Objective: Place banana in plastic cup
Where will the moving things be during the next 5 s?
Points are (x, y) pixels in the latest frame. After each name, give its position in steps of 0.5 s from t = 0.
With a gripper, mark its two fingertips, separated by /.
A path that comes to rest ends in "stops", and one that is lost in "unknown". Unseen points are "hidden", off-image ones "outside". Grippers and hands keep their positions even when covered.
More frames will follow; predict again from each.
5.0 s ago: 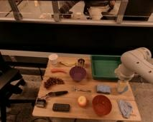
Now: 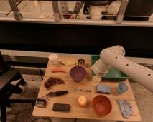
robot's right gripper: (92, 85)/(90, 68) (91, 82)/(90, 66) (91, 78)/(91, 63) (91, 77)/(91, 62) (85, 73)/(84, 59) (79, 70)/(78, 57) (71, 67)/(70, 54) (66, 67)/(64, 54) (64, 67)/(64, 55) (63, 65)/(63, 53) (64, 67)/(64, 56)

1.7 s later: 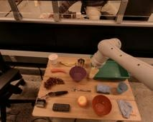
robot's right gripper: (90, 76)/(89, 61) (83, 72)/(82, 58) (76, 68)/(75, 55) (69, 66)/(68, 53) (65, 67)/(64, 54) (64, 66)/(64, 55) (63, 65)/(63, 54) (65, 68)/(65, 57) (70, 68)/(70, 58) (72, 65)/(72, 62) (72, 63)/(72, 63)

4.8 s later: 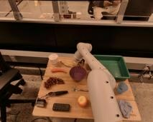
yellow banana: (69, 64) (69, 58) (68, 53) (68, 48) (78, 53) (89, 59) (99, 65) (109, 70) (110, 73) (111, 75) (112, 78)
robot's right gripper: (72, 63)/(72, 63) (72, 63)/(72, 63) (71, 56)/(71, 55) (72, 49)/(72, 48) (82, 53)/(83, 53) (97, 59)/(97, 58) (107, 68)/(107, 67) (112, 72)/(113, 72) (113, 76)/(114, 76) (114, 79)/(115, 78) (117, 81)/(117, 80)

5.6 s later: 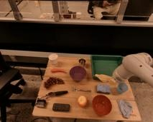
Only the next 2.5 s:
yellow banana: (105, 78) (109, 78) (111, 78) (114, 78) (118, 78) (124, 79)
robot's right gripper: (110, 81)/(110, 80) (114, 81)/(115, 80) (114, 82)/(116, 78) (119, 81)/(119, 80) (122, 80)/(122, 79) (128, 81)/(129, 80)

